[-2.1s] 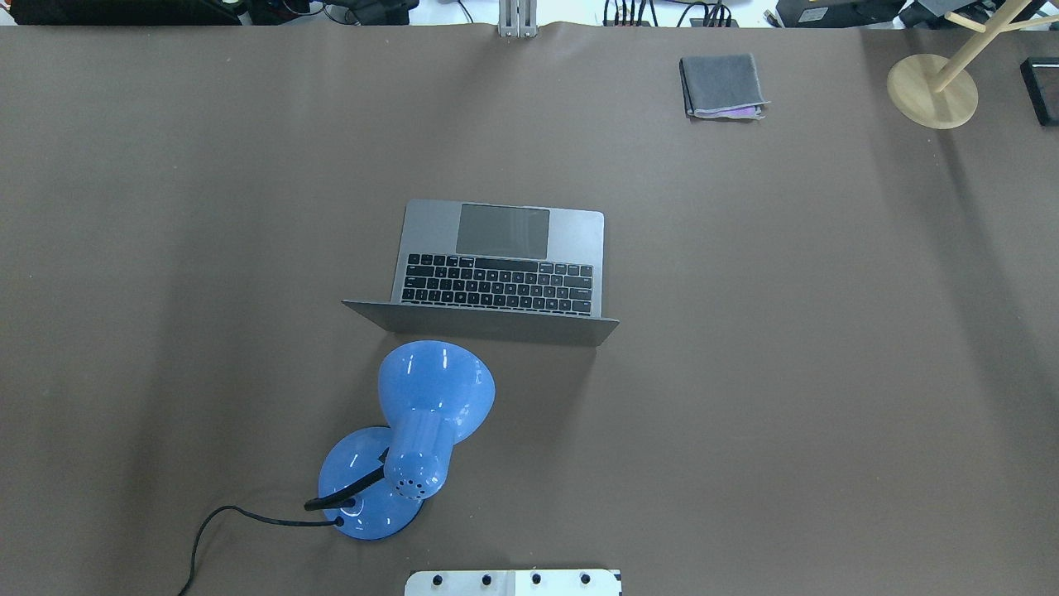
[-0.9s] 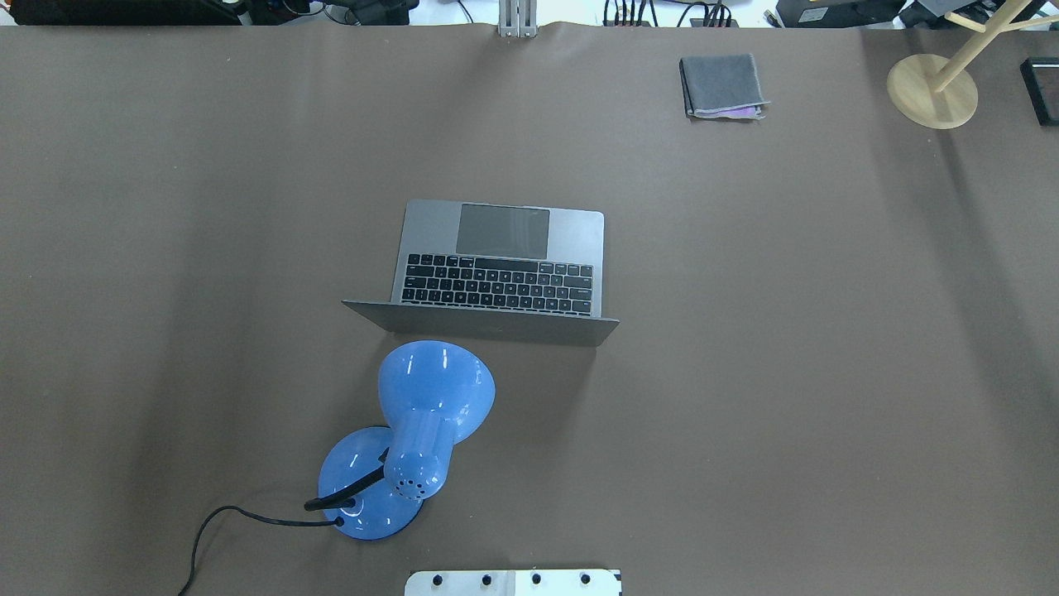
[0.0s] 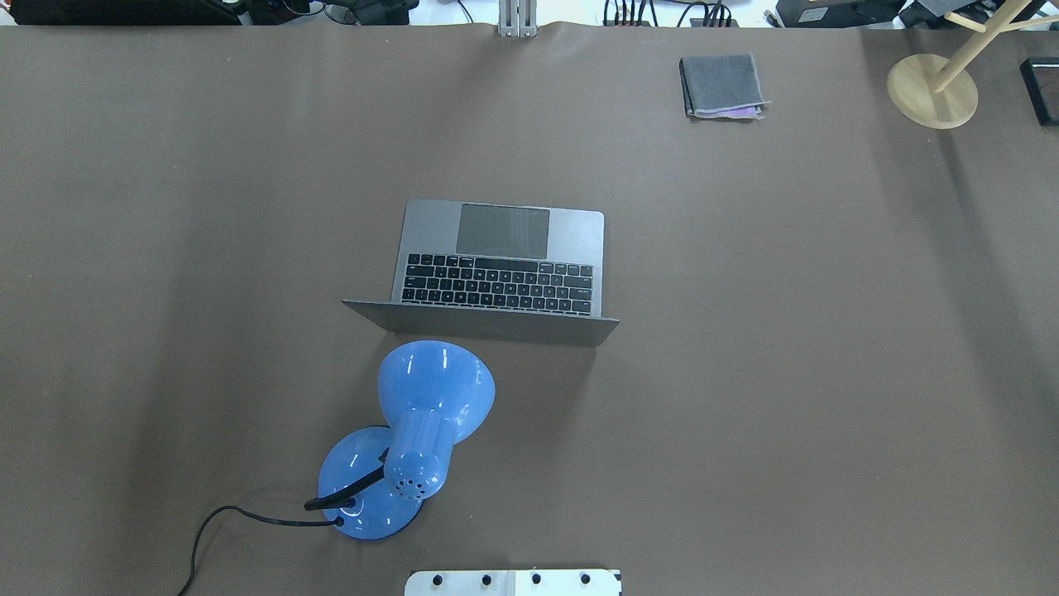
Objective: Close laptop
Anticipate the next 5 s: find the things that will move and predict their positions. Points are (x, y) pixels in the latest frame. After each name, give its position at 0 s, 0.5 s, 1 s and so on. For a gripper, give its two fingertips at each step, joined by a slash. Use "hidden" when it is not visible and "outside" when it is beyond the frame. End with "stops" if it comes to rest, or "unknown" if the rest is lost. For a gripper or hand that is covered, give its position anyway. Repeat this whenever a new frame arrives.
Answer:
robot's left gripper: outside outside outside outside (58, 178)/(108, 163) (185, 240)/(192, 237) (258, 301)/(258, 301) (331, 345)/(331, 345) (364, 362)/(364, 362) (386, 359)/(386, 359) (423, 335)/(423, 335)
robot's right gripper: outside outside outside (1057, 142)/outside (894, 168)/(946, 176) (795, 286)/(804, 287) (734, 372)/(734, 372) (666, 419)/(666, 419) (606, 421)/(606, 421) (578, 381)/(578, 381) (572, 334)/(572, 334)

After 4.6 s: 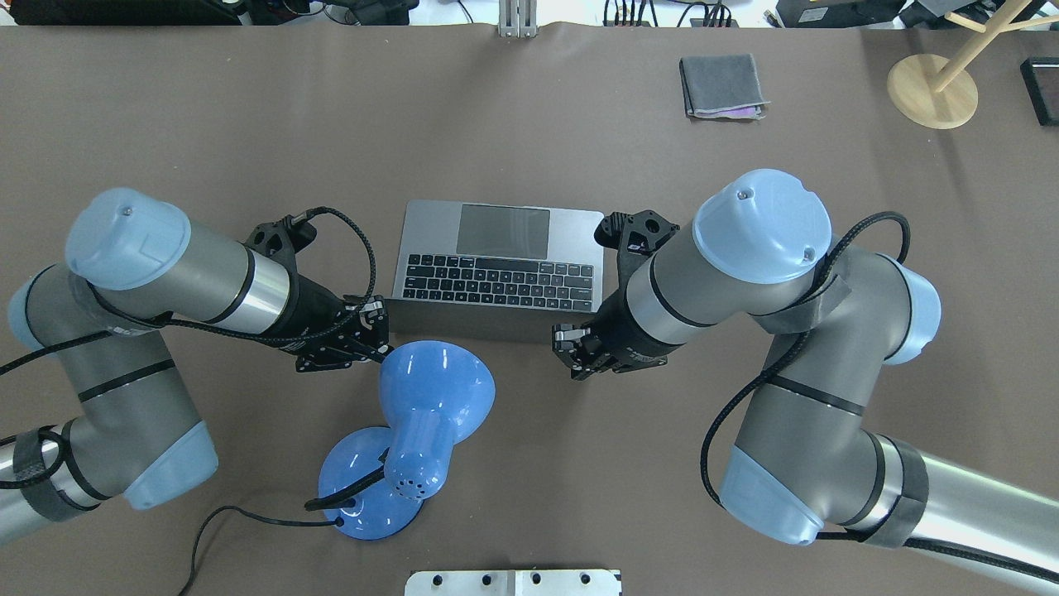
robot's left gripper: (392, 356)/(392, 356) (423, 329)/(423, 329) (429, 269)/(429, 269) (442, 241)/(442, 241) (443, 232)/(443, 232) (442, 233)/(442, 233) (445, 230)/(445, 230) (445, 220)/(445, 220) (383, 183)/(391, 179) (192, 178)/(249, 164) outside/(31, 183)
robot's right gripper: (577, 373)/(577, 373) (571, 329)/(571, 329) (565, 296)/(565, 296) (544, 260)/(544, 260) (542, 239)/(542, 239) (552, 242)/(552, 242) (553, 247)/(553, 247) (542, 229)/(542, 229) (567, 170)/(583, 176) (703, 120)/(767, 127) (926, 127)/(999, 111)

